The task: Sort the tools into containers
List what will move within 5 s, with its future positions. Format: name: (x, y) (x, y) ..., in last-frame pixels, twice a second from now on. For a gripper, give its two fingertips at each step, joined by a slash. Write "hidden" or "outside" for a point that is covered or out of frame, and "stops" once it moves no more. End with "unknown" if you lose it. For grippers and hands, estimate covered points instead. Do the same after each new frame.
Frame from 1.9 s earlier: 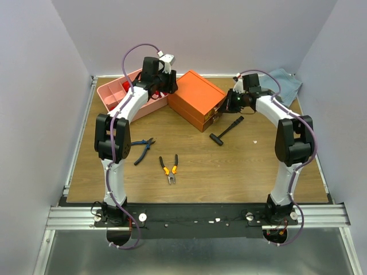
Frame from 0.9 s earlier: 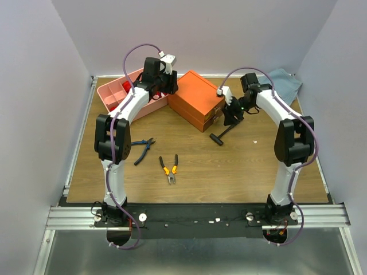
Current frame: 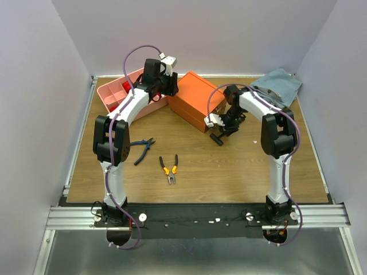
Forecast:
black hammer: (226, 131) (232, 137) (212, 88) (196, 82) (196, 89) stops
clear plastic drawer: (202, 112) (202, 112) (202, 112) (202, 112) (202, 112) (202, 112) (202, 112) (202, 112) (202, 112) (212, 118) (223, 123)
robot's left gripper: (171, 88)/(178, 90) (170, 88)/(178, 90) (166, 82)/(174, 84) (154, 77)/(164, 79) (155, 80)/(165, 82) (159, 80)/(169, 82) (166, 84)/(175, 86) stops
robot's right gripper: (227, 136)/(224, 131) (229, 138)/(229, 138) (211, 91)/(211, 91) (194, 82)/(194, 82) (194, 89)/(194, 89) (195, 92)/(203, 87) (241, 106)/(250, 110) (223, 117)/(229, 123) (215, 118)/(221, 123) (224, 124)/(228, 128) (239, 132)/(244, 136)

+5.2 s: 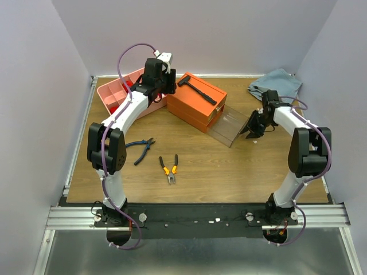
yellow and black pliers: (169, 170) (169, 170) (169, 170) (169, 170) (169, 170) (170, 170) (171, 170) (175, 165) (191, 133) (226, 120) (231, 122)
robot's left gripper: (166, 85)/(175, 86) (157, 86)/(168, 89) (120, 103)/(131, 104) (110, 116)/(122, 116) (105, 119)/(117, 118) (105, 122)/(117, 121) (105, 124)/(117, 121) (106, 125)/(117, 123) (108, 116)/(119, 114) (110, 106)/(121, 105) (111, 110)/(121, 108)
robot's right gripper: (242, 134)/(247, 137) (241, 111)/(249, 114) (191, 134)/(190, 125) (188, 165)/(180, 159) (185, 166)/(177, 161) (182, 166)/(175, 162) (178, 167)/(171, 164) (179, 169)/(179, 169) (185, 139)/(185, 139) (232, 125)/(232, 125) (233, 125)/(233, 125)

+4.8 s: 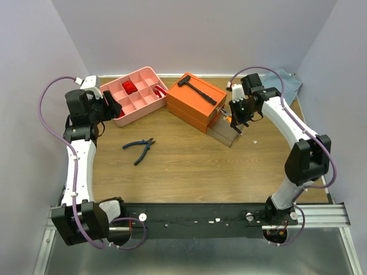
yellow and black pliers: (231, 121) (232, 124) (225, 124) (219, 132) stops
blue-handled cutting pliers: (140, 150) (140, 150) (140, 150) (140, 150) (140, 150) (140, 150) (158, 145) (210, 130) (238, 120) (231, 121) (229, 126)
robot's left gripper: (110, 106)/(121, 105) (111, 111)/(122, 110) (111, 111)/(122, 109) (113, 117)/(124, 115) (134, 137)/(144, 141) (142, 150)/(149, 156) (150, 154)/(150, 154) (204, 133)/(204, 133) (241, 127)/(241, 127) (233, 127)/(233, 127) (231, 124)/(237, 127)
robot's right gripper: (233, 125)/(233, 125) (235, 128)/(235, 128) (228, 127)/(228, 127) (228, 130)/(230, 126) (223, 122)/(226, 118) (220, 126)/(223, 121) (222, 124)/(226, 120) (255, 123)/(262, 121) (263, 128)/(270, 127) (267, 137)/(274, 137) (266, 140)/(273, 141)

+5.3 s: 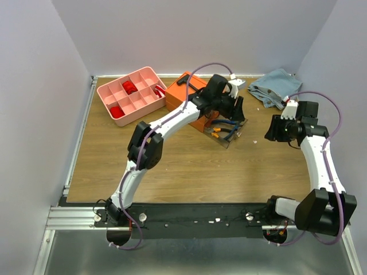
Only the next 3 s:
clear plastic drawer: (224, 126) (224, 126) (221, 124) (210, 117) (201, 112) stops
robot's left gripper: (238, 115)/(244, 119) (200, 68)/(200, 68) (163, 82)/(163, 82) (169, 85)/(169, 85) (169, 85)/(169, 85) (155, 79)/(167, 82) (133, 79)/(152, 82)
robot's right gripper: (266, 136)/(273, 137) (262, 126)/(262, 126) (242, 125)/(242, 125) (228, 121)/(228, 121) (216, 114)/(216, 114) (229, 114)/(236, 118) (258, 91)/(277, 93)

